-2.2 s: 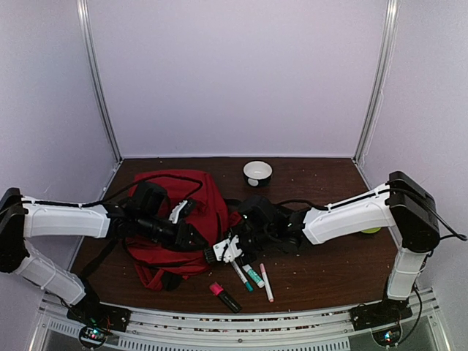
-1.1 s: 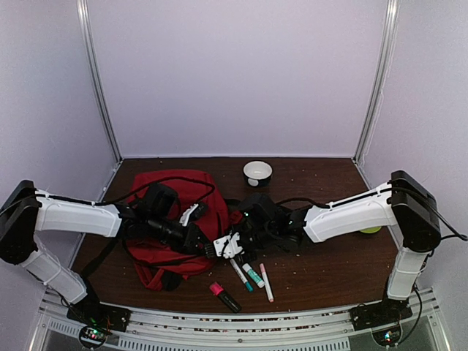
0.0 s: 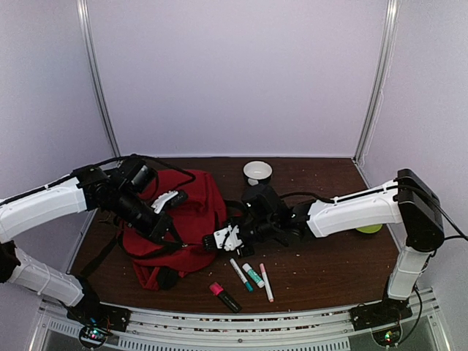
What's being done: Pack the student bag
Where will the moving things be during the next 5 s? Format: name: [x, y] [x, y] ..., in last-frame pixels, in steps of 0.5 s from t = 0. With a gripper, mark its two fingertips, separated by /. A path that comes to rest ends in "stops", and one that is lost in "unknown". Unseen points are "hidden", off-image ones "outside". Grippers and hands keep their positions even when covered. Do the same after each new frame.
red backpack: [177, 227] [178, 227] [180, 223] [180, 224] [182, 225] [185, 226] [196, 224] [193, 225] [189, 226] stops
robot's left gripper: [181, 244]/[181, 244] [151, 254]/[151, 254] [162, 229]/[162, 229] [166, 227]/[166, 227] [163, 238]/[163, 238] [168, 239]/[168, 239] [156, 243]/[156, 243] [147, 233]/[147, 233] [128, 222]/[128, 222] [103, 201]/[118, 202] [151, 171]/[162, 173]
robot's right gripper: [212, 247]/[212, 246] [224, 241]/[224, 241] [237, 220]/[237, 220] [217, 221]/[214, 203] [185, 245]/[185, 238] [202, 241]/[201, 240] [229, 236]/[229, 235] [220, 235]/[220, 234] [194, 233]/[193, 232] [212, 245]/[211, 233] [233, 189]/[238, 181]

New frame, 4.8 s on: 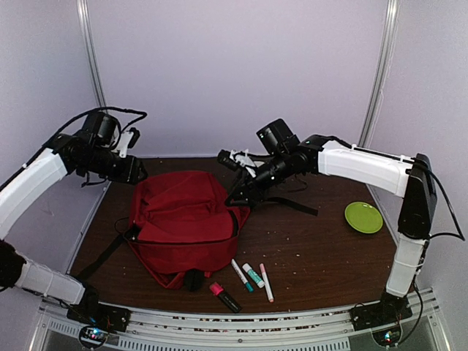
robot's left gripper: [133, 174]/[146, 176] [162, 184]/[170, 186] [169, 206]/[176, 207] [165, 219]/[173, 220] [142, 205]/[153, 208] [165, 196]/[175, 204] [171, 200]/[179, 210] [179, 194]/[180, 195] [180, 193]/[180, 193] [179, 194]/[179, 194] [175, 192]/[175, 192]
robot's right gripper: [226, 204]/[228, 194] [217, 182]/[224, 175] [199, 197]/[207, 190] [200, 224]/[205, 213] [202, 220]/[206, 208] [215, 210]/[220, 200] [259, 235]/[263, 223] [269, 257]/[272, 243] [260, 272]/[264, 259] [251, 276]/[256, 264] [244, 269]/[248, 261]

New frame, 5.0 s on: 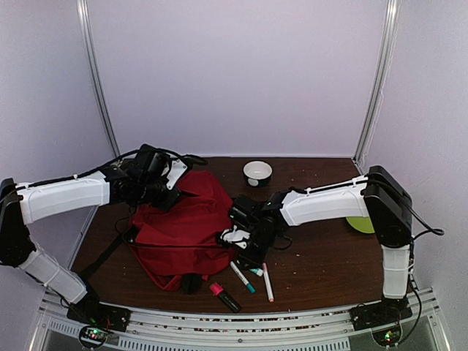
green and white glue stick: [250, 268] [252, 257] [231, 218] [215, 189] hidden hidden hidden [179, 186] stops
robot's left gripper: [175, 192]/[175, 192] [175, 191]/[175, 191] [176, 188]/[176, 188] [176, 181]/[176, 181] stops
robot's right gripper: [244, 268]/[247, 261] [245, 262]/[247, 257] [235, 223]/[236, 217] [199, 202]/[198, 194] [185, 215]/[182, 209] [175, 203]/[173, 196] [178, 195]/[177, 189] [187, 202]/[183, 186] [201, 209]/[197, 189] [260, 244]/[257, 227] [283, 276]/[275, 261]

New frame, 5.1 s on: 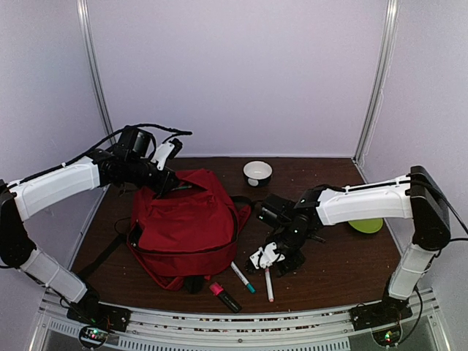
white marker with pink cap: [268, 282] [269, 282] [273, 282] [275, 282] [276, 281] [272, 280] [273, 269] [237, 222] [212, 200] hidden hidden
robot's right gripper: [278, 277]/[269, 262] [274, 281]/[262, 269] [277, 281]/[271, 276] [284, 278]/[280, 271] [281, 281]/[276, 273] [279, 280]/[276, 276] [289, 276]/[287, 273] [245, 222]/[244, 218] [202, 195]/[202, 191] [187, 201]/[186, 197] [182, 197]/[181, 194]

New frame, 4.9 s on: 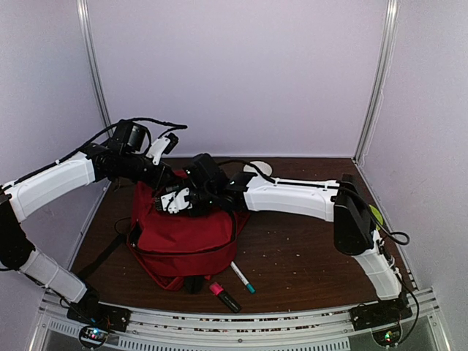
white marker with teal cap: [243, 277] [243, 277] [243, 277] [243, 277] [243, 277] [243, 277] [243, 277] [242, 277] [249, 272] [262, 270] [262, 270]
robot's right gripper: [181, 198]/[180, 195] [187, 191]/[187, 188] [187, 195]/[185, 181] [197, 203]/[195, 186] [219, 213]/[219, 193] [262, 284]/[261, 271] [248, 285]/[249, 270] [245, 285]/[248, 270] [254, 275]/[255, 270] [275, 276]/[275, 267] [261, 272]/[262, 263]

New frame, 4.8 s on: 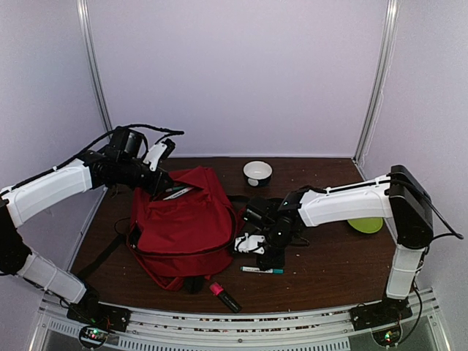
white marker with teal cap: [262, 270] [262, 270] [267, 267] [250, 229] [203, 194] hidden hidden hidden hidden [174, 192] [174, 192]
robot's right gripper: [262, 270]/[262, 260] [261, 276]/[261, 268] [263, 274]/[264, 271] [256, 239]/[256, 236] [197, 189]/[197, 185] [172, 201]/[171, 197] [172, 204]/[171, 200] [182, 194]/[181, 191] [179, 190]/[178, 176] [191, 202]/[190, 185] [213, 204]/[212, 186]

